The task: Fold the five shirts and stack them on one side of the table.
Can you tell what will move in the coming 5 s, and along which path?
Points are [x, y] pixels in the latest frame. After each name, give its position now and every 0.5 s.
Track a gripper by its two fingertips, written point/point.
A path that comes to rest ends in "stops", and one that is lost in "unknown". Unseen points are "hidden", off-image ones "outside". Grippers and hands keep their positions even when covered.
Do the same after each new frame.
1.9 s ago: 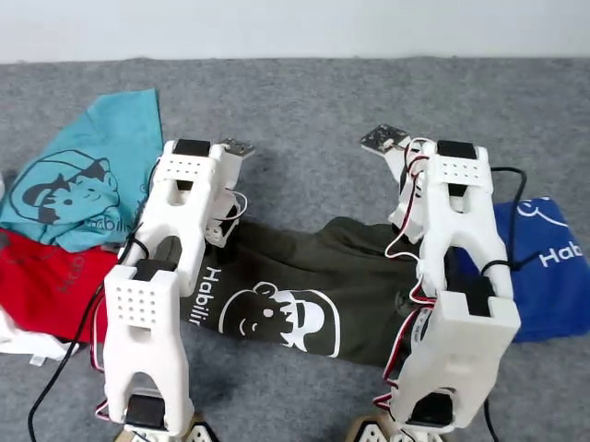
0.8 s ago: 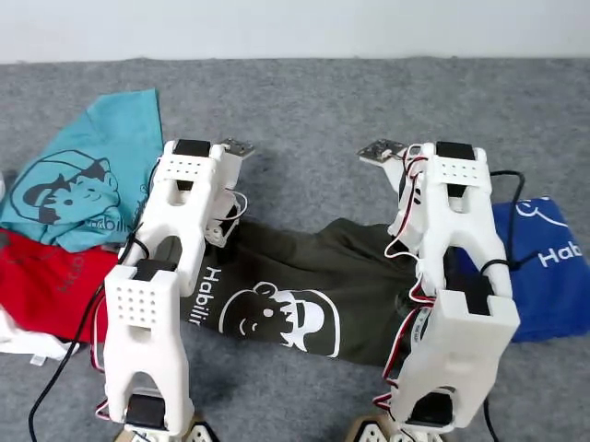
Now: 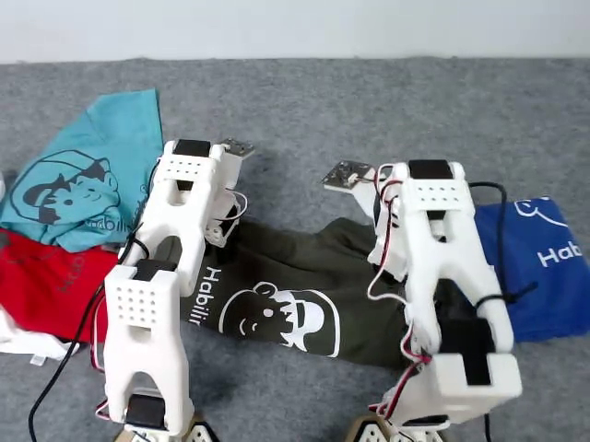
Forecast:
right gripper: [396, 277]/[417, 273] [409, 262]/[427, 256] [408, 263]/[426, 258] [406, 272]/[423, 266] [406, 272]/[423, 267] [406, 271]/[423, 265] [406, 271]/[423, 266] [405, 275]/[422, 270] [407, 283]/[424, 277] [397, 301]/[415, 296] [388, 313]/[406, 308]

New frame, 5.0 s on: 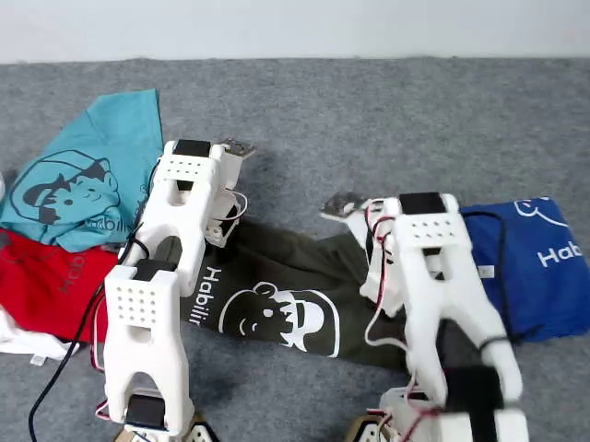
left gripper: [205, 254]/[217, 255] [205, 254]/[217, 255] [205, 254]/[217, 255] [205, 254]/[217, 255] [205, 254]/[217, 255] [205, 254]/[217, 255] [205, 254]/[217, 255] [204, 255]/[217, 256] [197, 255]/[217, 257] [170, 274]/[195, 278] [148, 303]/[173, 306]
right gripper: [388, 313]/[406, 308] [378, 276]/[396, 271] [364, 259]/[381, 254] [338, 275]/[354, 267] [325, 287]/[341, 279] [347, 292]/[363, 284] [378, 291]/[395, 285] [403, 330]/[421, 329] [414, 359]/[433, 359] stops

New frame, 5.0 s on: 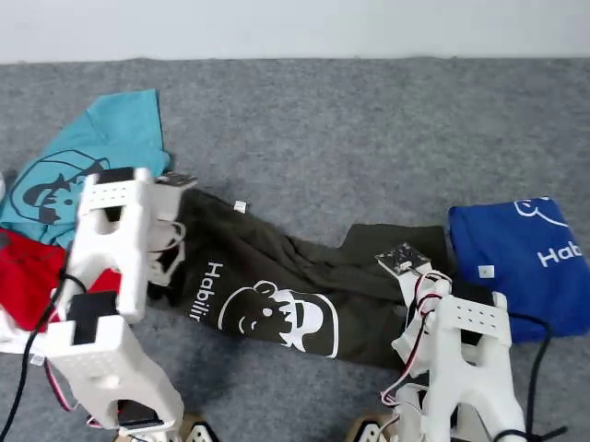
dark green t-shirt: [303, 284] [303, 284] [303, 284] [302, 284] [303, 284] [303, 284] [307, 276] [310, 268] [313, 262] stops
left gripper: [148, 303]/[173, 306] [140, 290]/[165, 290] [146, 297]/[161, 297] [151, 304]/[157, 305] [155, 302]/[159, 303] [155, 302]/[159, 303] [154, 291]/[165, 293] [153, 280]/[171, 283] [154, 274]/[178, 277] [165, 284]/[186, 287] [176, 288]/[189, 290]
right gripper: [410, 360]/[429, 360] [410, 360]/[429, 360] [410, 360]/[429, 360] [410, 360]/[429, 360] [424, 355]/[431, 355] [425, 357]/[431, 357] [431, 315]/[436, 315] [437, 274]/[442, 273] [441, 241]/[447, 240] [440, 243]/[446, 242] [439, 247]/[444, 246]

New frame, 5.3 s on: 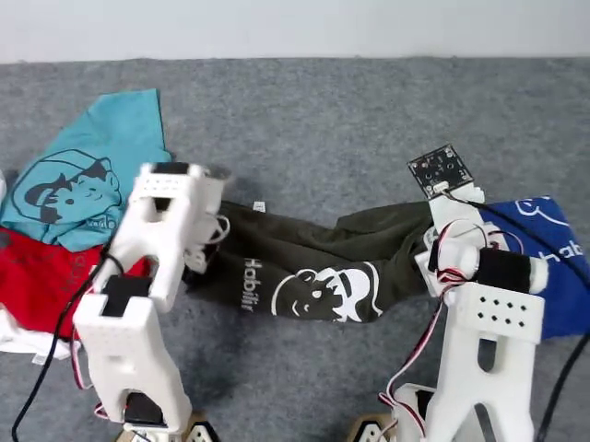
dark green t-shirt: [314, 262] [310, 222] [304, 180] [293, 150] [289, 181] [292, 231] [296, 265] [298, 275] [297, 280] [299, 283] [301, 285]
left gripper: [182, 285]/[187, 285] [174, 209]/[180, 210] [169, 131]/[174, 132] [163, 100]/[168, 101] [150, 161]/[156, 162] [144, 232]/[149, 233] [142, 279]/[147, 280] [142, 289]/[147, 290] [137, 294]/[145, 295] [130, 282]/[149, 281] [149, 257]/[175, 257]
right gripper: [437, 250]/[442, 250] [441, 188]/[447, 187] [437, 130]/[443, 129] [418, 111]/[424, 110] [413, 189]/[419, 188] [414, 286]/[419, 285] [417, 348]/[422, 347] [422, 355]/[428, 354] [424, 358]/[430, 357] [427, 362]/[440, 361] [428, 340]/[447, 339]

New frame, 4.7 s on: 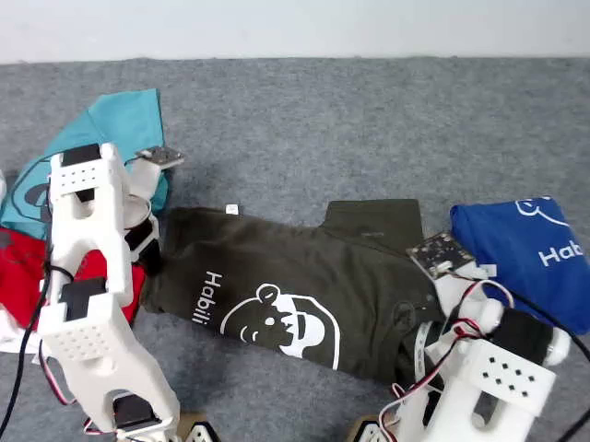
dark green t-shirt: [301, 285] [301, 285] [301, 285] [301, 285] [301, 285] [302, 285] [305, 284] [309, 282] [313, 280] stops
left gripper: [128, 274]/[153, 271] [163, 245]/[189, 247] [189, 241]/[215, 245] [206, 264]/[227, 269] [221, 271]/[231, 274] [227, 274]/[233, 276] [254, 277]/[261, 281] [295, 280]/[307, 287] [336, 283]/[352, 294] [273, 251]/[293, 261] [222, 227]/[246, 234]
right gripper: [430, 364]/[447, 364] [426, 324]/[447, 322] [423, 288]/[446, 286] [423, 270]/[446, 268] [423, 271]/[444, 270] [426, 262]/[445, 261] [430, 252]/[447, 251] [432, 245]/[448, 244] [434, 239]/[448, 237] [430, 237]/[446, 236] [425, 233]/[443, 231]

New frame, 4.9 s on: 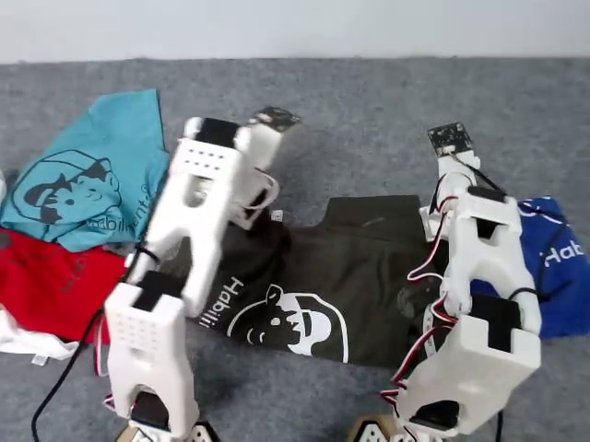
dark green t-shirt: [313, 280] [313, 280] [313, 280] [313, 280] [313, 280] [313, 280] [313, 279] [312, 254] [312, 207] [309, 212] [309, 283]
left gripper: [226, 233]/[250, 239] [206, 205]/[231, 211] [210, 199]/[235, 205] [214, 197]/[239, 203] [231, 211]/[254, 216] [244, 220]/[253, 222] [248, 216]/[254, 218] [199, 174]/[204, 175] [142, 115]/[148, 116] [69, 129]/[78, 127] [20, 191]/[28, 188]
right gripper: [430, 237]/[447, 236] [406, 218]/[425, 215] [407, 216]/[419, 214] [408, 214]/[415, 213] [408, 214]/[415, 213] [408, 214]/[415, 213] [409, 215]/[415, 214] [427, 170]/[433, 169] [468, 117]/[475, 116] [543, 148]/[553, 145] [574, 247]/[584, 248]

